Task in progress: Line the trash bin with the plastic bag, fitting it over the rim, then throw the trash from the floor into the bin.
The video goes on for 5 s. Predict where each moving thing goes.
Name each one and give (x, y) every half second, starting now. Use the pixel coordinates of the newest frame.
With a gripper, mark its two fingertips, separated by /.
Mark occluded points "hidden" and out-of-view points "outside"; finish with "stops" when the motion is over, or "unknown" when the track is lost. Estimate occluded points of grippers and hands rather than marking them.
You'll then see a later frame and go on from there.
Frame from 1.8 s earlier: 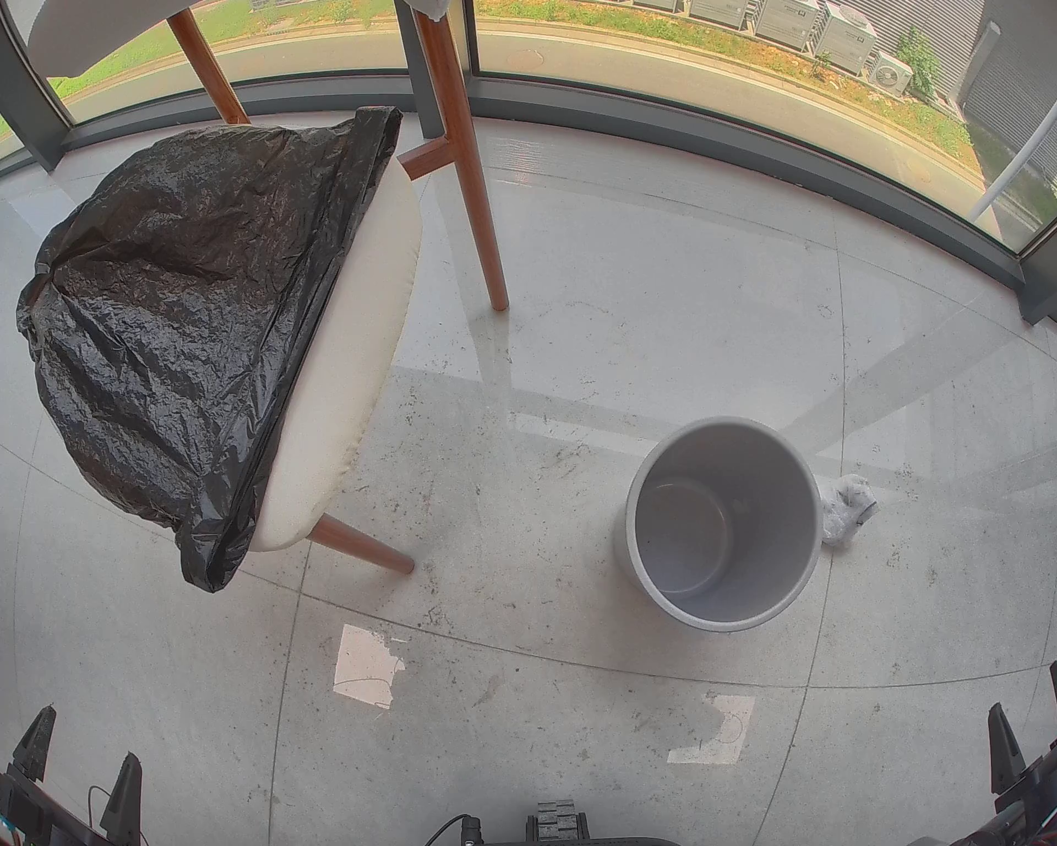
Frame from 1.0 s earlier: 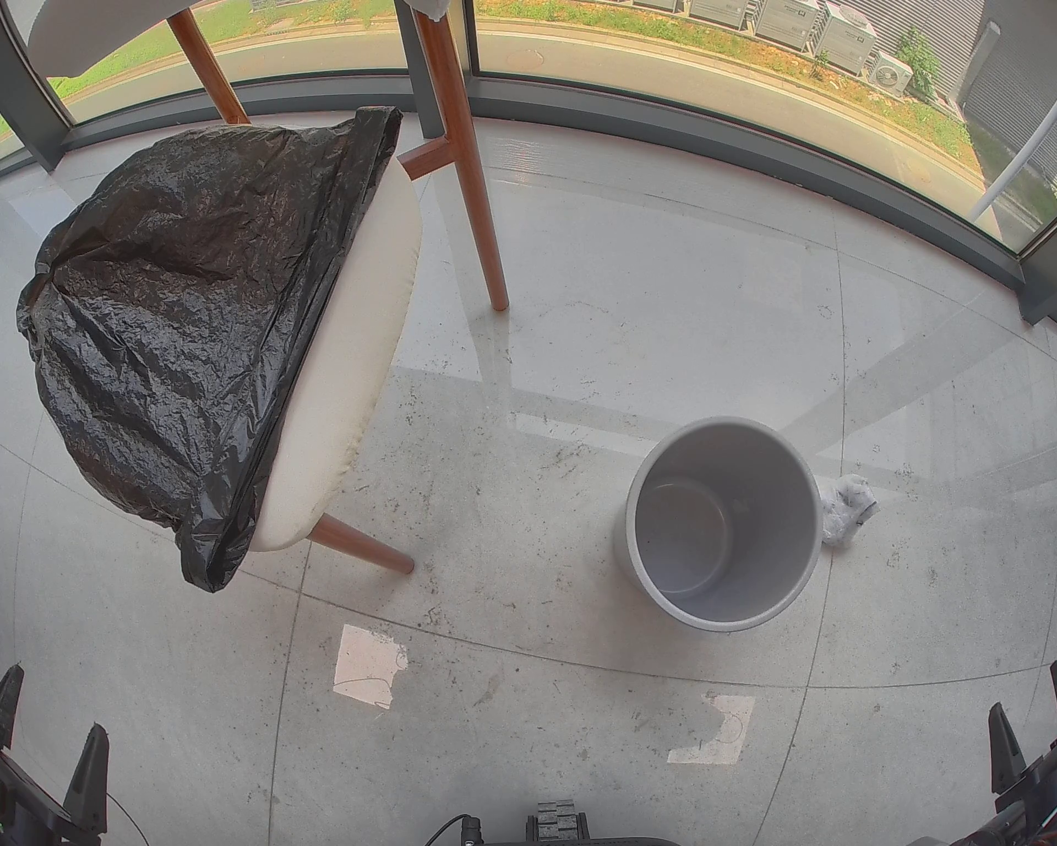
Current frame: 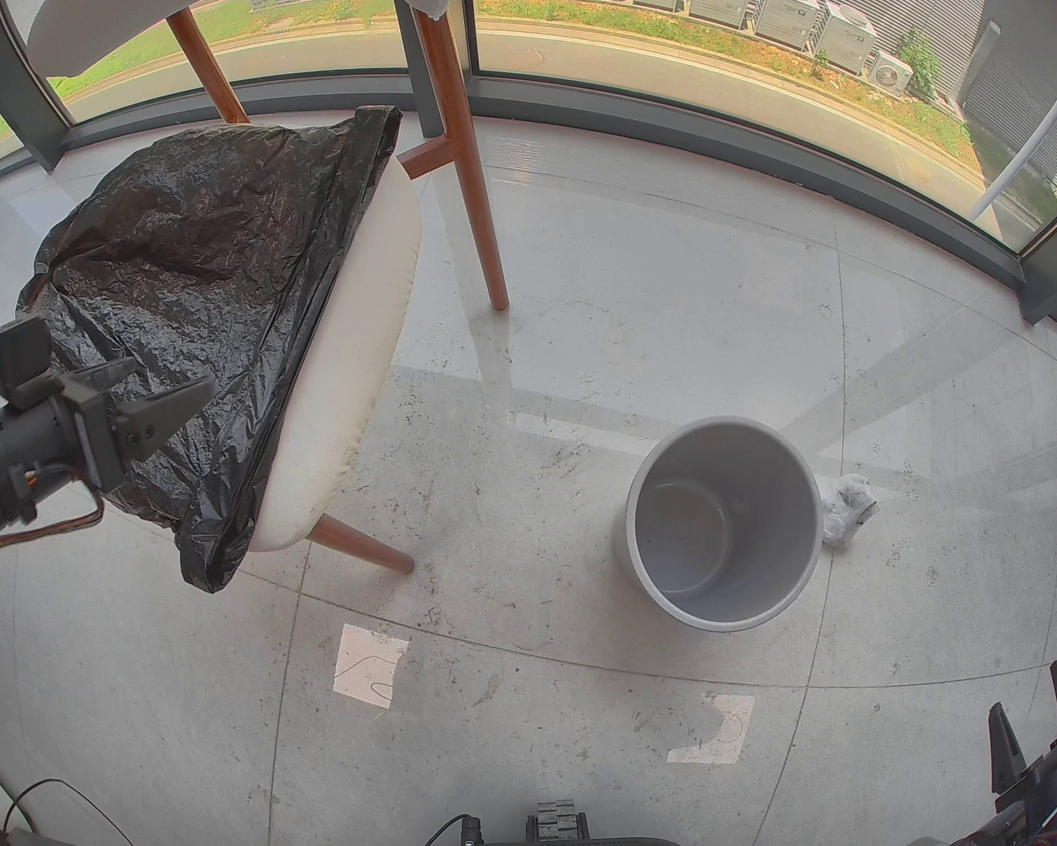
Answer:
black plastic bag: (195, 327) (197, 328) (199, 329) (201, 330) (210, 365) (280, 403) (489, 432) (753, 492) (817, 574) (776, 549) (735, 525)
robot's left gripper: (137, 366)/(211, 385) (219, 328)/(314, 346) (259, 299)/(357, 316) (306, 323)/(315, 325) (306, 306)/(313, 302) (383, 319)/(387, 313) (673, 454)/(683, 452) (958, 493)/(969, 493) (951, 526)/(962, 526) (900, 477)/(910, 477) (847, 477)/(857, 477)

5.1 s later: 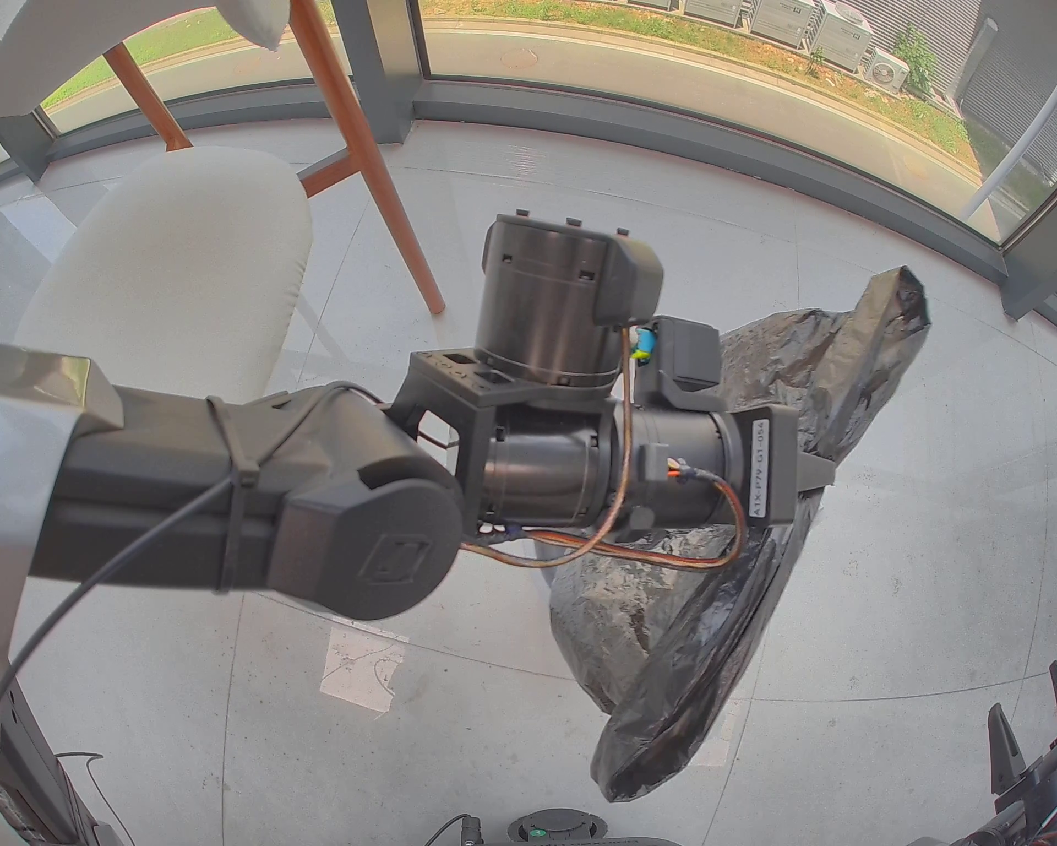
black plastic bag: (727, 520) (651, 573) (624, 587) (609, 587) (600, 591) (591, 595) (591, 595) (605, 573) (614, 559) (612, 553) (611, 542)
robot's left gripper: (823, 474)/(832, 474) (742, 546)/(751, 547) (717, 569)/(726, 571) (686, 579)/(695, 580) (659, 593)/(669, 595) (655, 596)/(665, 599) (634, 608)/(644, 610) (562, 568)/(669, 586) (622, 593)/(730, 635) (640, 607)/(742, 644) (613, 581)/(714, 607)
robot's right gripper: (996, 705)/(1052, 668) (999, 703)/(1054, 666) (1056, 604)/outside (886, 479)/(929, 505) (715, 410)/(788, 459) (729, 473)/(740, 479) (708, 490)/(711, 492) (704, 486)/(708, 487) (710, 484)/(713, 485) (713, 473)/(716, 474) (715, 466)/(718, 468)

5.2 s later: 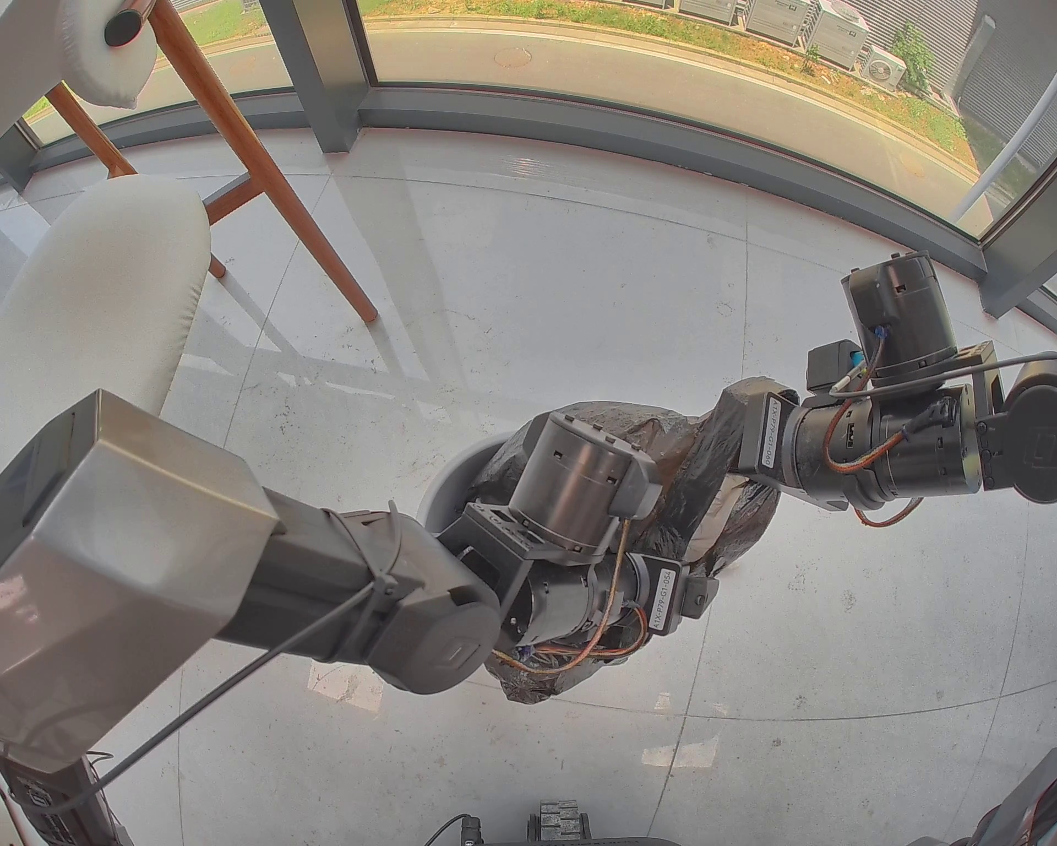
robot's left gripper: (609, 565)/(709, 587) (654, 573)/(659, 574) (622, 530)/(627, 530) (492, 525)/(496, 525) (539, 553)/(544, 553) (575, 595)/(680, 610) (577, 560)/(674, 568) (573, 524)/(667, 525) (621, 532)/(644, 532) (617, 511)/(621, 510) (519, 492)/(523, 491)
robot's right gripper: (715, 465)/(718, 467) (717, 467)/(721, 468) (727, 495)/(730, 496) (717, 523)/(721, 523) (678, 498)/(681, 499) (675, 502)/(679, 502) (679, 498)/(683, 499) (682, 496)/(685, 497) (683, 496)/(687, 497) (706, 491)/(709, 492) (681, 479)/(685, 479)

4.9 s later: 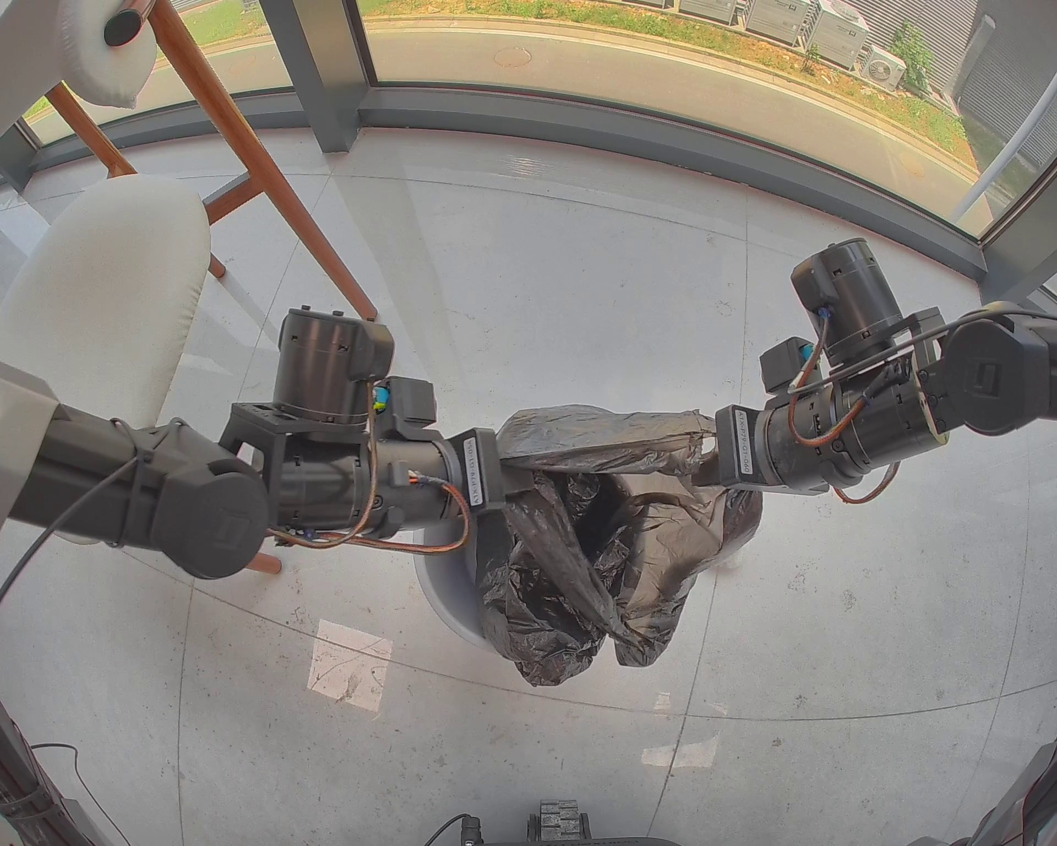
black plastic bag: (608, 532) (578, 520) (561, 512) (559, 501) (556, 518) (565, 529) (565, 529) (565, 529) (562, 528) stops
robot's left gripper: (526, 485)/(530, 484) (513, 491)/(517, 490) (488, 473)/(491, 471) (479, 432)/(483, 430) (410, 481)/(485, 449) (509, 461)/(588, 409) (574, 492)/(651, 450) (590, 511)/(663, 474) (612, 513)/(616, 511) (560, 508)/(564, 506) (448, 567)/(452, 565)
robot's right gripper: (695, 483)/(698, 483) (630, 449)/(663, 451) (650, 462)/(722, 468) (737, 417)/(799, 433) (759, 446)/(819, 461) (771, 460)/(830, 473) (773, 473)/(832, 484) (770, 472)/(829, 482) (769, 477)/(828, 486) stops

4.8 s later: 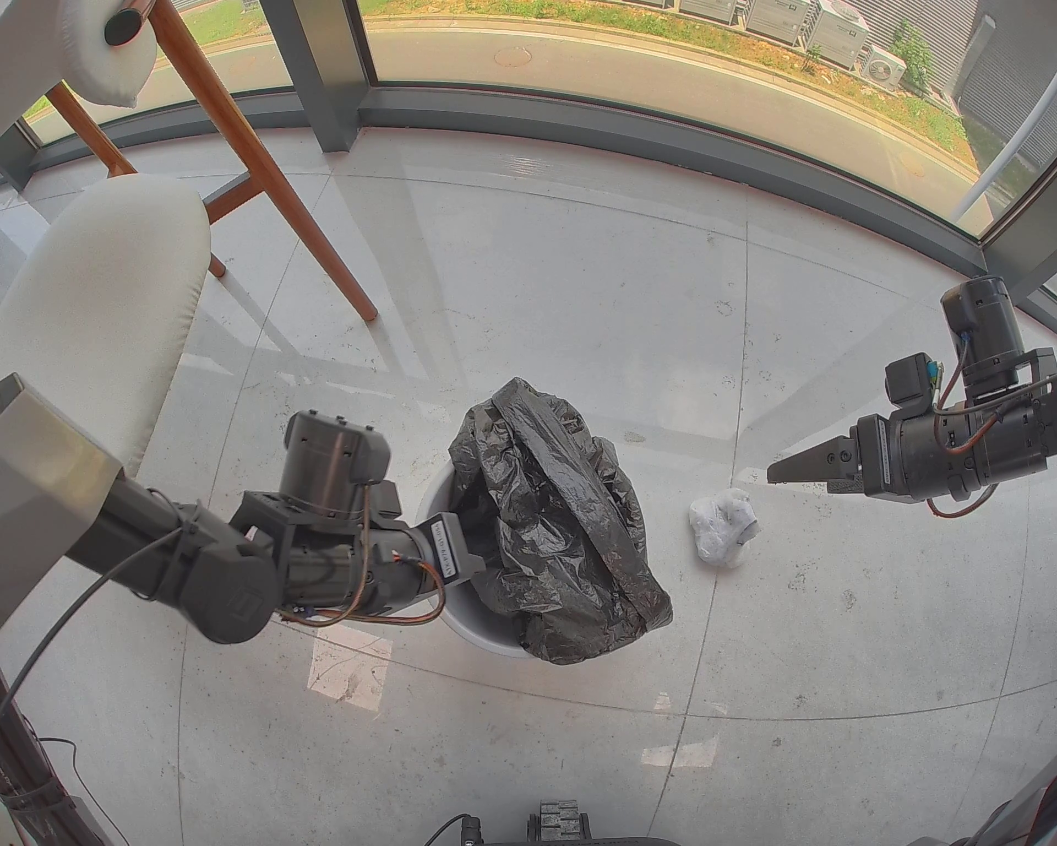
black plastic bag: (557, 525) (557, 525) (557, 525) (557, 525) (555, 524) (548, 531) (540, 544) (532, 558) stops
robot's left gripper: (478, 571)/(483, 569) (490, 529)/(503, 521) (549, 513)/(618, 468) (573, 513)/(629, 477) (583, 503)/(587, 501) (496, 550)/(499, 548) (412, 594)/(415, 592) (366, 593)/(369, 591) (333, 627)/(392, 593) (439, 637)/(506, 593) (481, 639)/(541, 603)
robot's right gripper: (771, 481)/(829, 491) (769, 485)/(828, 494) (771, 493)/(830, 501) (765, 477)/(824, 486) (766, 481)/(825, 489) (767, 487)/(826, 494) (764, 485)/(823, 492) (765, 489)/(824, 495) (766, 494)/(825, 500) (765, 502)/(825, 507) (766, 503)/(825, 508)

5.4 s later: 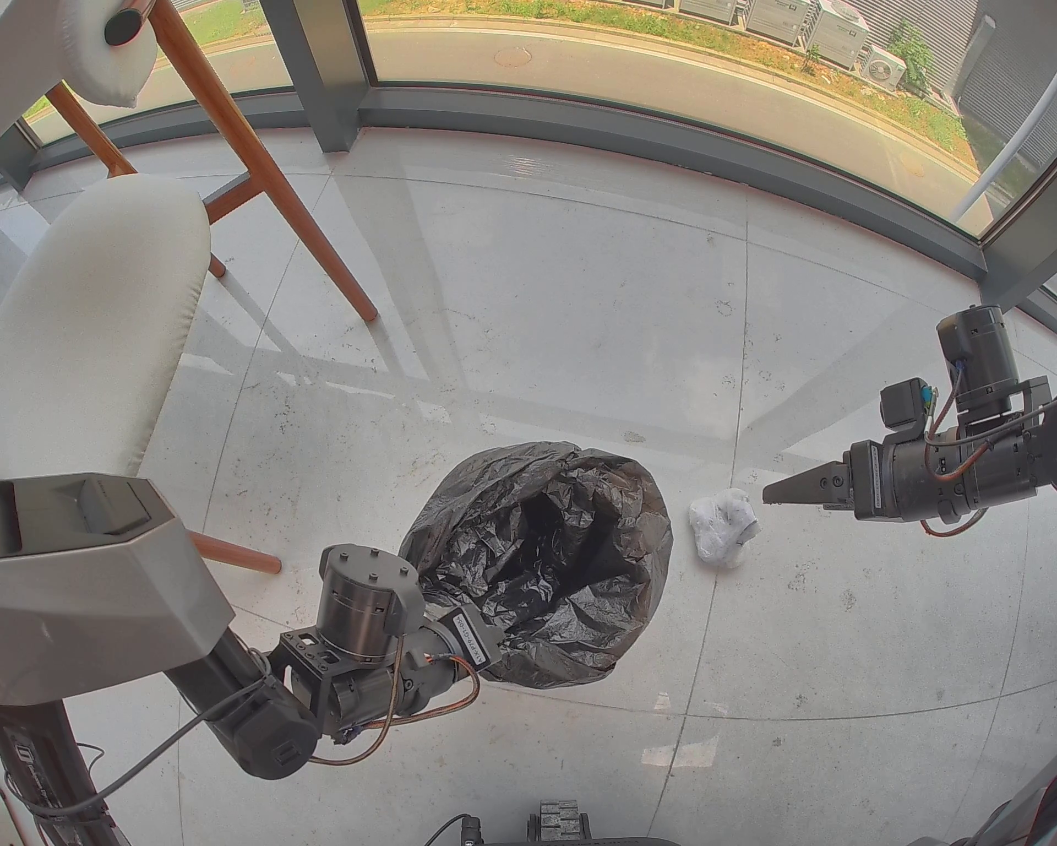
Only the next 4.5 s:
robot's left gripper: (495, 639)/(499, 637) (437, 676)/(440, 675) (388, 694)/(448, 671) (366, 608)/(443, 585) (401, 497)/(482, 512) (437, 489)/(509, 534) (454, 505)/(459, 508) (386, 478)/(390, 479) (370, 522)/(398, 536) (372, 647)/(450, 652)
robot's right gripper: (766, 502)/(826, 507) (766, 506)/(825, 511) (767, 504)/(827, 509) (771, 512)/(829, 516) (774, 512)/(832, 516) (775, 512)/(834, 517) (776, 512)/(835, 517) (776, 513)/(834, 517) (779, 526)/(837, 529) (786, 539)/(843, 540)

